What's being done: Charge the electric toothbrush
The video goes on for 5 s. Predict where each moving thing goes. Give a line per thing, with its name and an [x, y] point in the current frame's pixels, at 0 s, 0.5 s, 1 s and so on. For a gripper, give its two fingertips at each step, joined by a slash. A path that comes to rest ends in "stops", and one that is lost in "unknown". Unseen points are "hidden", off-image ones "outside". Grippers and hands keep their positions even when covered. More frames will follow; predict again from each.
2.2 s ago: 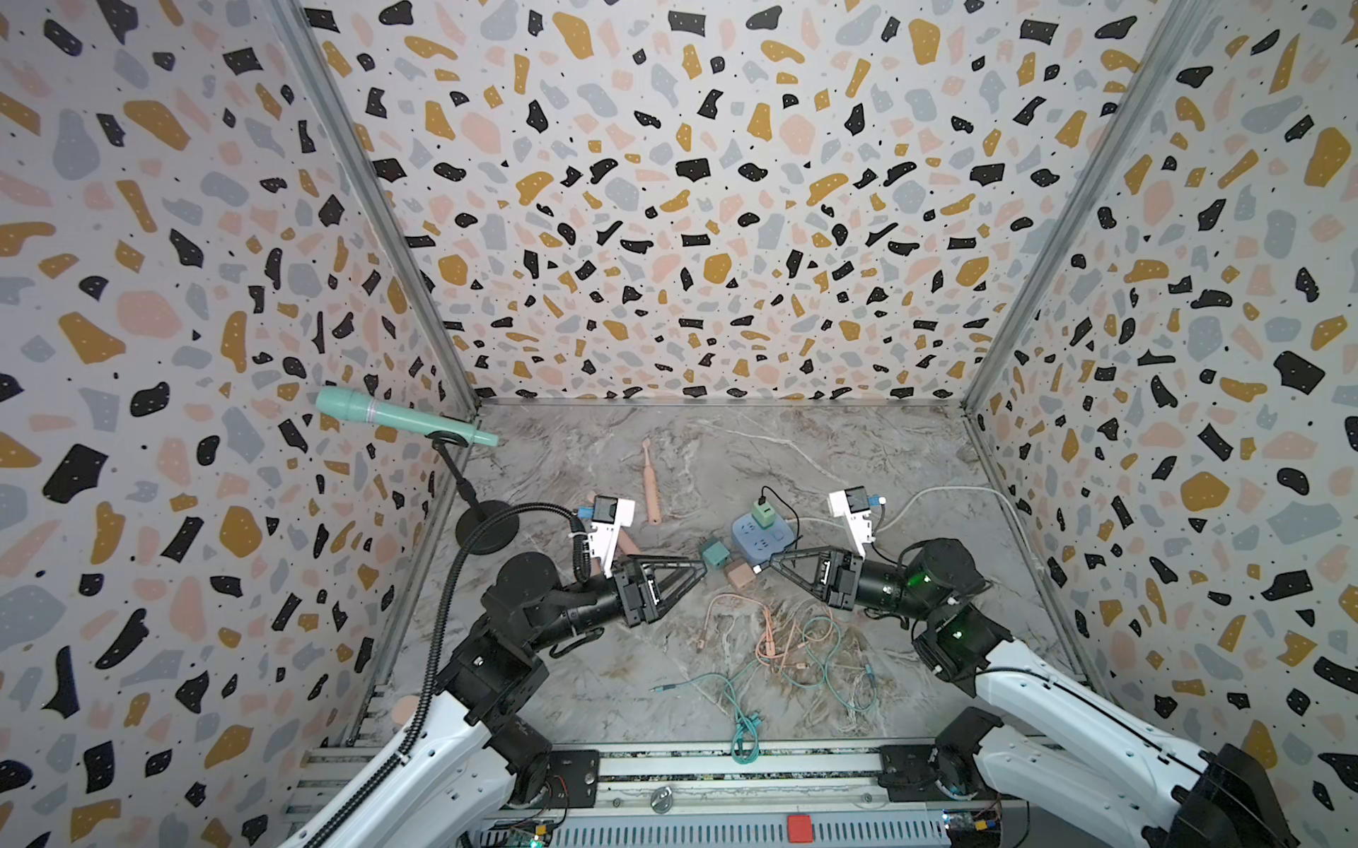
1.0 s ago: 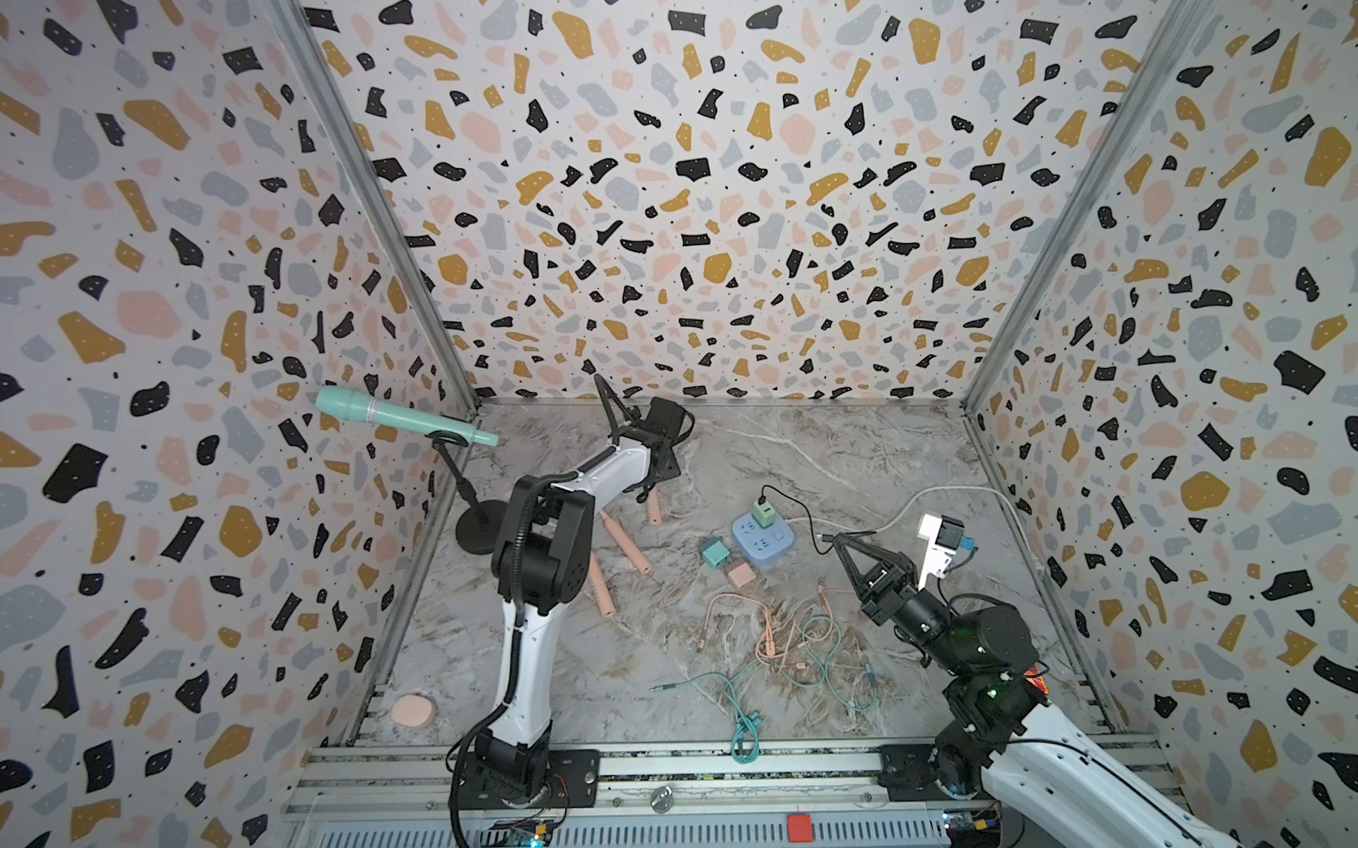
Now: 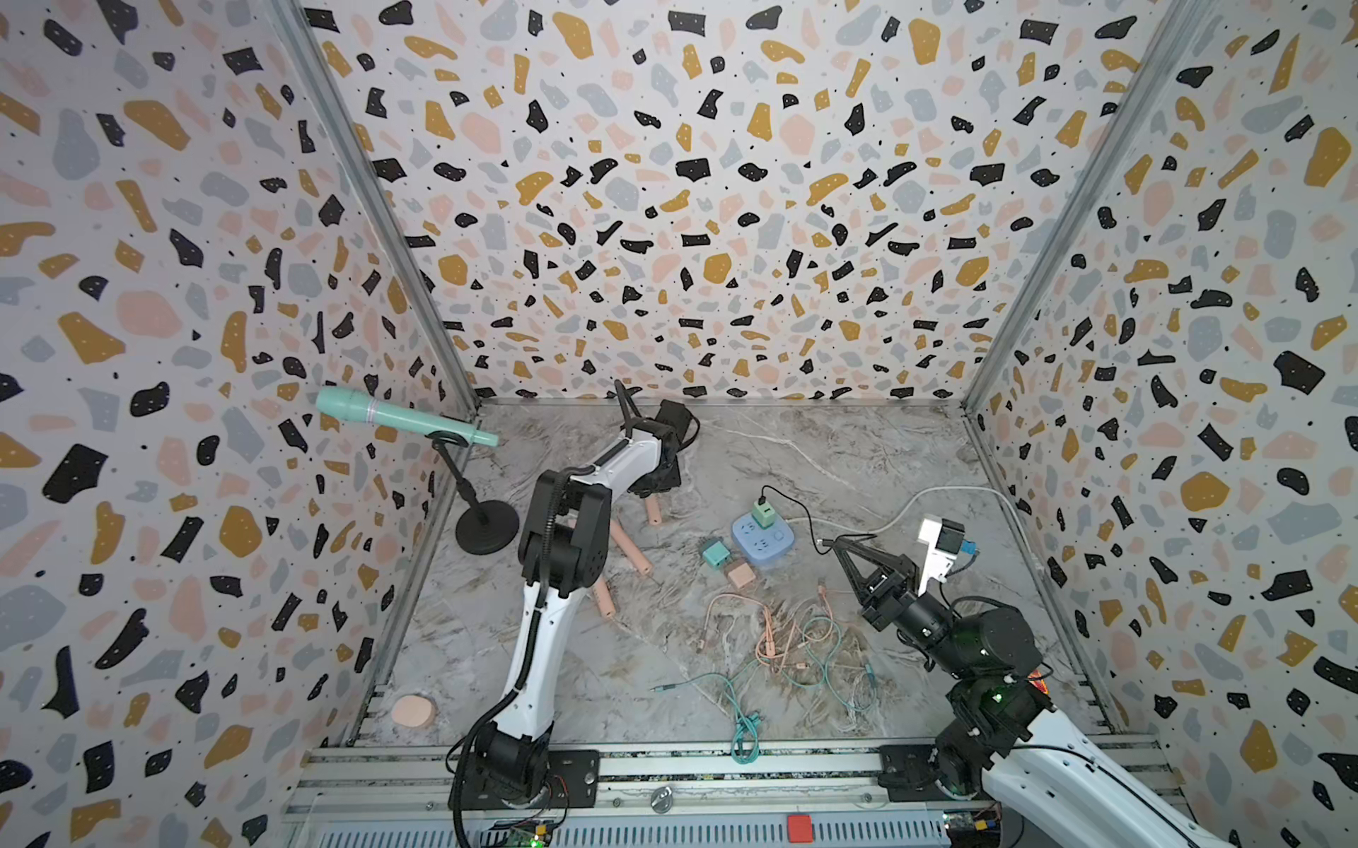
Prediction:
pink electric toothbrush: [651, 488] [660, 503] [668, 515] [675, 512] [683, 508] stops
robot's left gripper: [644, 488]/[655, 487] [647, 493]/[657, 491] [671, 518]/[679, 511] [679, 486]/[680, 477] [689, 494]/[685, 487] [692, 509]/[687, 502] stops
robot's right gripper: [836, 542]/[836, 542] [834, 544]/[834, 543] [809, 556]/[810, 556] [799, 548]/[799, 548] [784, 539]/[784, 539] [760, 555]/[761, 555] [757, 551]/[757, 551] stops

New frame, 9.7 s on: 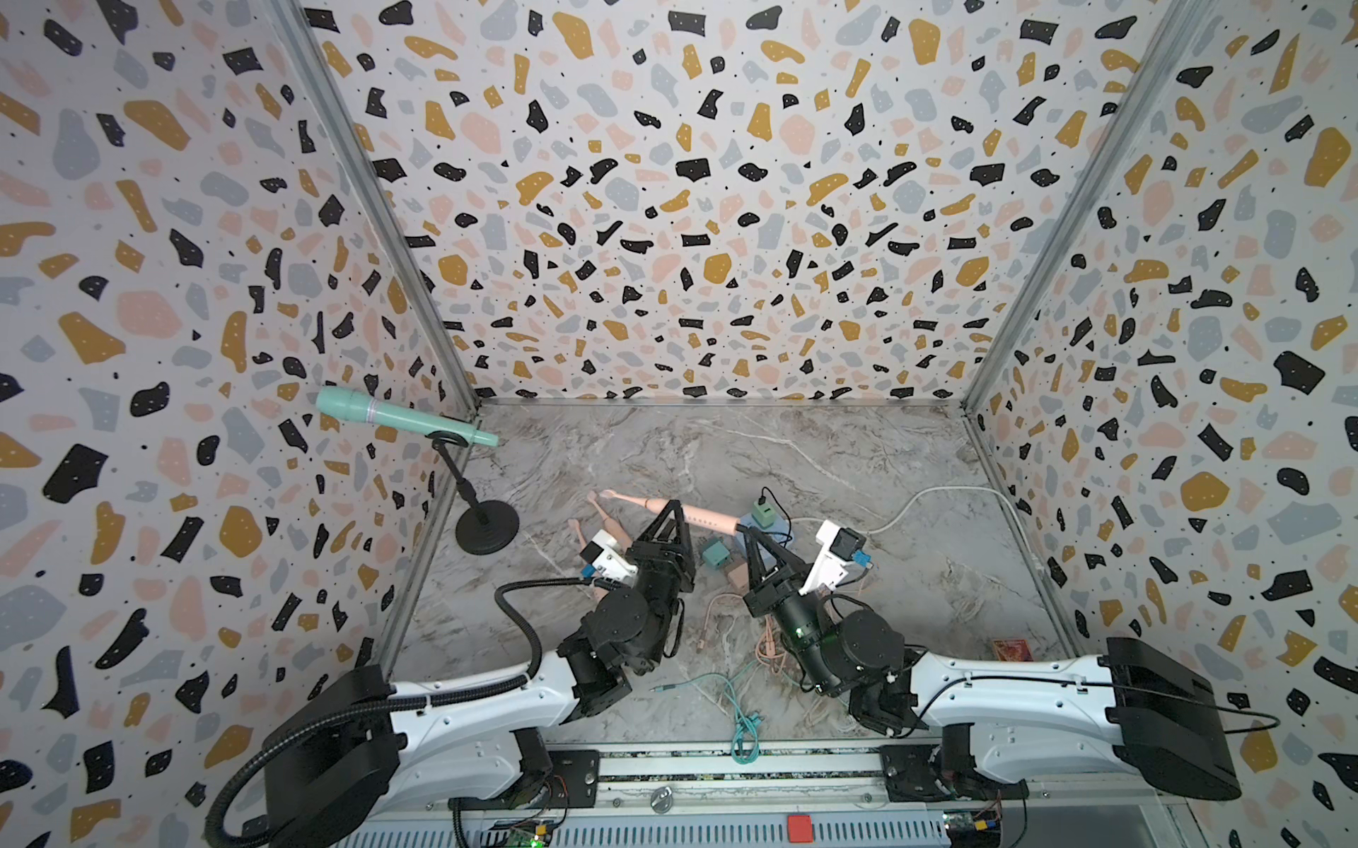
pink electric toothbrush: [679, 513] [673, 506] [630, 455] [607, 414] [636, 412] [630, 442] [630, 447] [630, 460] stops
black charging cable: [781, 515] [776, 513] [738, 500] [709, 495] [710, 511] [717, 526] stops
robot's left gripper: [684, 513]/[680, 506] [682, 514]/[678, 507] [630, 475]/[625, 467] [602, 413]/[604, 402] [633, 408]/[639, 400] [626, 442]/[633, 436] [627, 450]/[635, 445] [626, 466]/[641, 456] [614, 466]/[654, 439] [590, 491]/[632, 458] [551, 519]/[599, 489]
robot's right gripper: [747, 531]/[748, 531] [745, 531]/[746, 531] [740, 551]/[766, 545] [788, 544]/[827, 538] [783, 560]/[830, 551] [776, 567]/[825, 556] [769, 571]/[816, 558] [767, 575]/[814, 564] [780, 560]/[830, 558] [724, 636]/[766, 611] [807, 594]/[850, 598]

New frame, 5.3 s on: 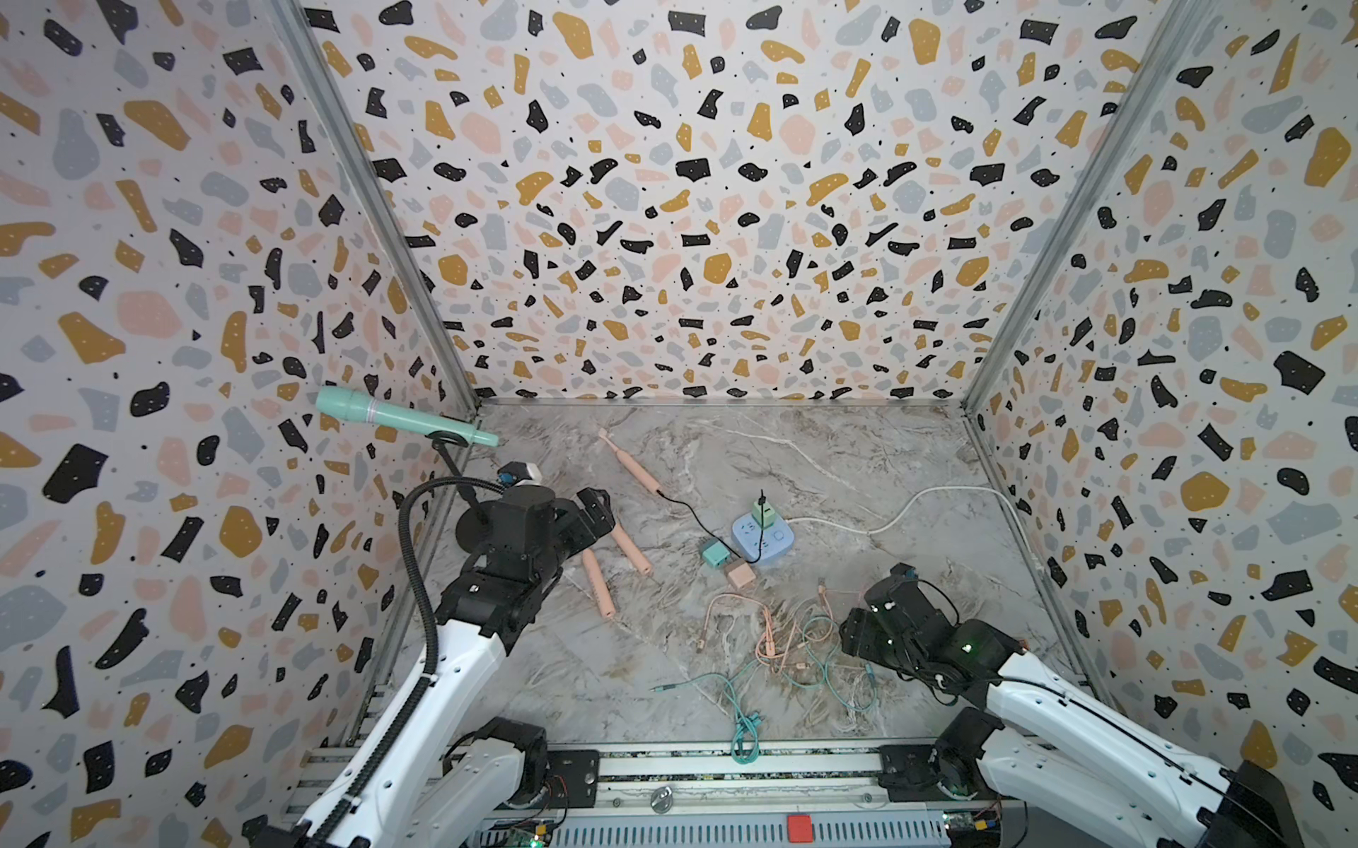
teal USB cable: [836, 676] [836, 676] [832, 674] [815, 653] [804, 618] [790, 597] [767, 627] [755, 656] stops
robot's left gripper: [556, 524]/[604, 496] [562, 526]/[609, 498] [566, 523]/[612, 495] [570, 523]/[615, 495] [582, 509]/[624, 485] [612, 480]/[643, 463] [672, 490]/[682, 483] [666, 532]/[692, 523] [677, 542]/[700, 536] [689, 550]/[704, 546] [691, 547]/[705, 542]
robot's right gripper: [842, 631]/[881, 644] [849, 669]/[879, 679] [861, 676]/[872, 680] [862, 654]/[865, 655] [864, 548]/[866, 548] [814, 488]/[816, 487] [735, 530]/[736, 529] [708, 562]/[709, 561] [700, 574]/[701, 572] stops

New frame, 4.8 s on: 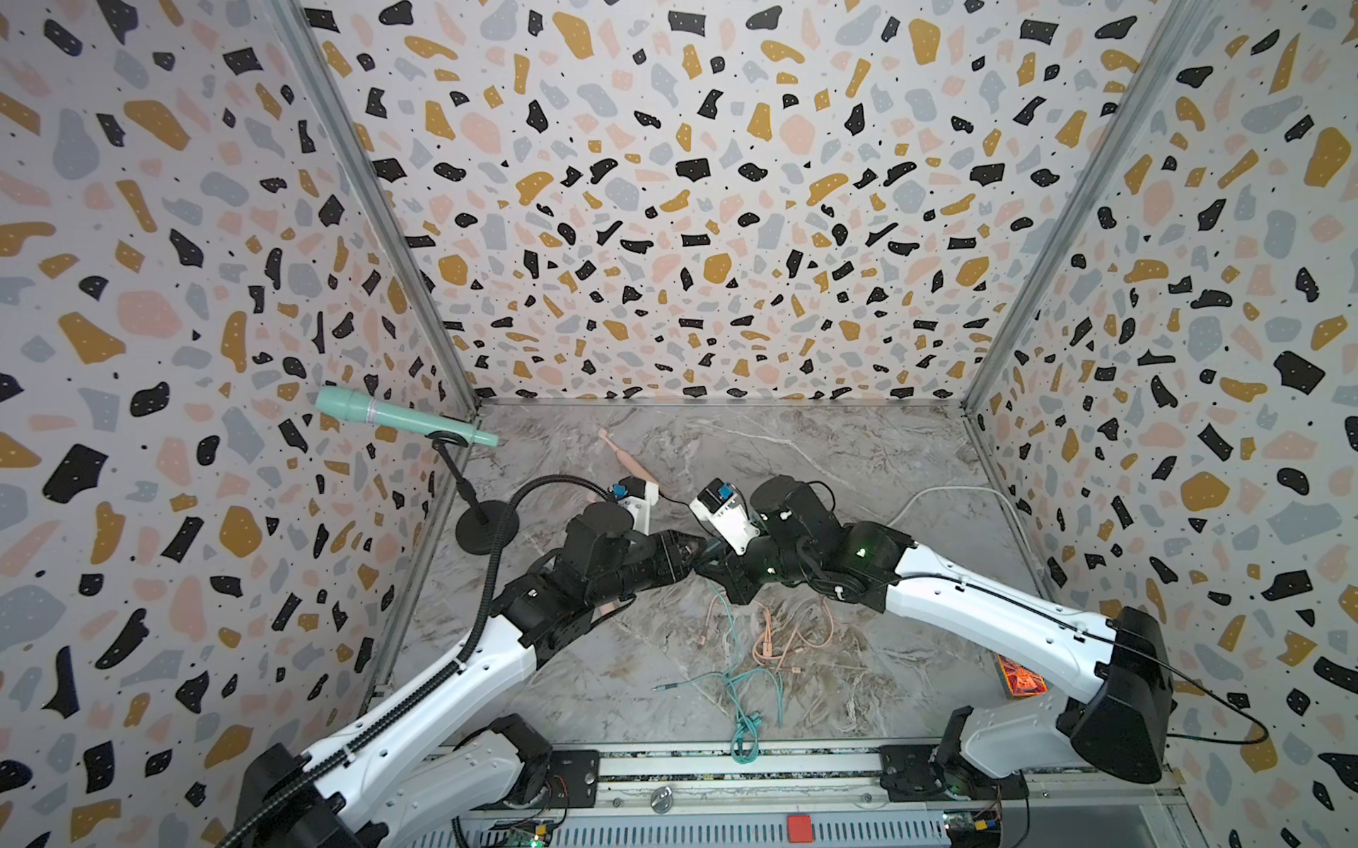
teal USB cable: [753, 666] [753, 666] [753, 665] [752, 663] [750, 661] [749, 661] [749, 661] [749, 661] [752, 661] [771, 659] [790, 671]
robot's left gripper: [691, 548]/[704, 544] [691, 545]/[702, 540] [692, 545]/[697, 543] [690, 544]/[694, 542] [678, 555]/[680, 551] [678, 552]/[680, 548] [678, 551]/[680, 547] [678, 549]/[680, 545] [671, 557]/[680, 535] [610, 550]/[644, 511] [652, 564]/[695, 532]
robot's right gripper: [696, 568]/[697, 567] [695, 568]/[696, 566] [693, 571]/[695, 569] [689, 587]/[707, 564] [700, 605]/[716, 569] [682, 583]/[691, 562] [679, 573]/[685, 561] [680, 567]/[683, 560] [684, 557]/[685, 555] [739, 574]/[741, 572] [786, 579]/[789, 577]

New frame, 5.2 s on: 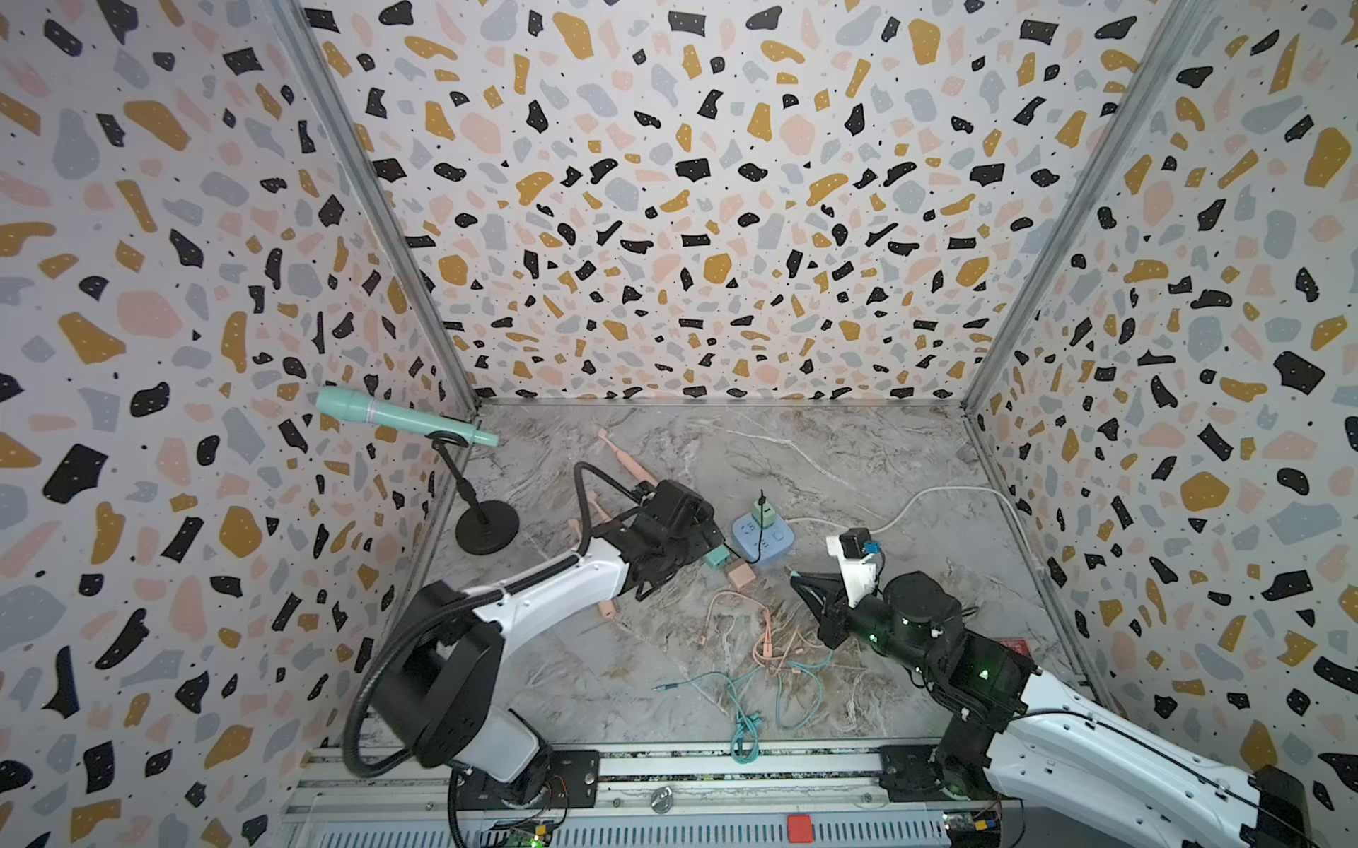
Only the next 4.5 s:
teal charger plug: [715, 553] [715, 553] [708, 561] [701, 569] [693, 584] [687, 601] [683, 602] [685, 595] [692, 582] [698, 569]
robot's left gripper: [671, 559]/[715, 530] [691, 556]/[730, 535] [699, 554]/[724, 543] [701, 552]/[721, 544] [672, 580]/[692, 572] [662, 603]/[696, 592] [667, 601]/[693, 595] [667, 600]/[692, 596] [669, 599]/[691, 596] [675, 592]/[697, 588]
robot's right gripper: [792, 581]/[795, 579] [791, 591]/[793, 590] [790, 593]/[792, 591] [789, 594]/[792, 592] [784, 601]/[786, 599] [775, 612]/[777, 609] [770, 612]/[772, 610] stops

